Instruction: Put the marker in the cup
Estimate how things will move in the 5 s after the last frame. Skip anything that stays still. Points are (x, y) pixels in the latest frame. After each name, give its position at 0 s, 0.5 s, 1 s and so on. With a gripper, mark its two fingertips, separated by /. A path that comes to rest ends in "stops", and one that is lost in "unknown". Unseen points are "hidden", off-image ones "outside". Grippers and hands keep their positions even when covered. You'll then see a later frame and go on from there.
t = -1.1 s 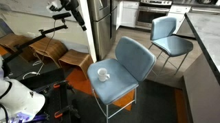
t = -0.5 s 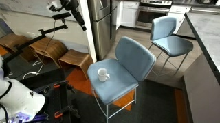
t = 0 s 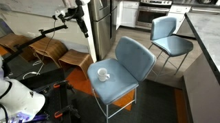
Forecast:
green and white marker: hidden hidden hidden hidden hidden hidden hidden hidden hidden (104, 72) (105, 66)
gripper: (88, 37)/(84, 31) (87, 42)/(87, 36) (90, 47)/(93, 42) (91, 55)/(95, 50) (94, 62)/(98, 58) (97, 68)/(101, 63) (97, 70)/(101, 66) (98, 73)/(102, 68) (100, 74)/(103, 70) (102, 72)/(102, 71) (102, 66)/(103, 65)

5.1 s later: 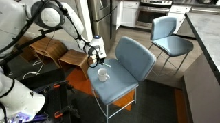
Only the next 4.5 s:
green and white marker: (106, 65) (101, 57) (98, 57) (97, 60) (98, 66) hidden hidden (102, 75) stops
gripper: (103, 65)/(103, 63) (98, 57)/(99, 55) (94, 55)/(95, 54) (92, 58)/(93, 57) (92, 63)/(93, 62) (94, 66)/(95, 65) (96, 68)/(97, 66) (95, 68)/(100, 63) (95, 64)/(99, 58) (102, 66)/(104, 60)

